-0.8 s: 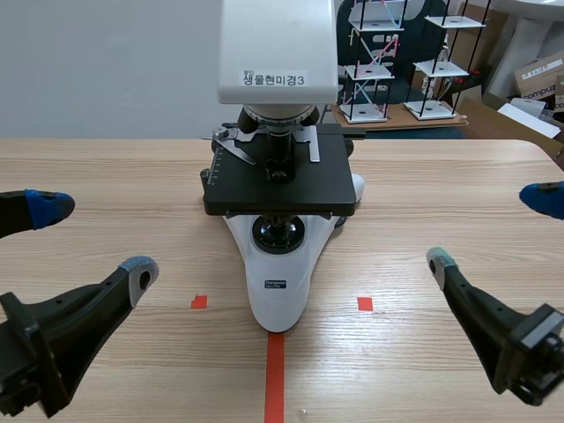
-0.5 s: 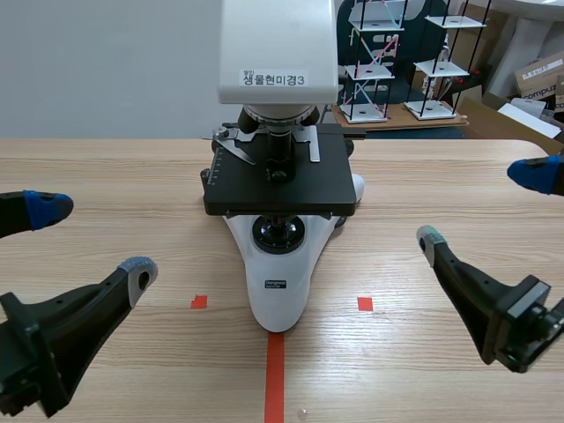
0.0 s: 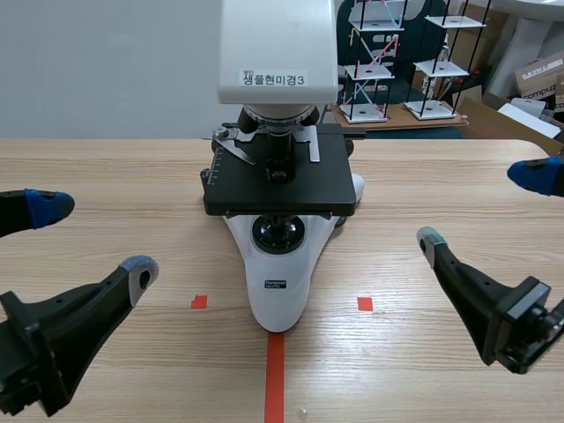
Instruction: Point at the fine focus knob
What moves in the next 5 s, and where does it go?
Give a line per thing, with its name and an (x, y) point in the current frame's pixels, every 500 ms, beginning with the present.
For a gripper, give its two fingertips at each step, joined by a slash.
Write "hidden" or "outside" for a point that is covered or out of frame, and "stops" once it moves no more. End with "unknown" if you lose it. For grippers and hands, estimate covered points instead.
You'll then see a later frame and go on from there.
robot's right gripper: (436, 235)/(522, 172) (519, 226)/(519, 226) outside outside (491, 116)/(491, 116) (433, 135)/(434, 135) (428, 137)/(428, 137) stops

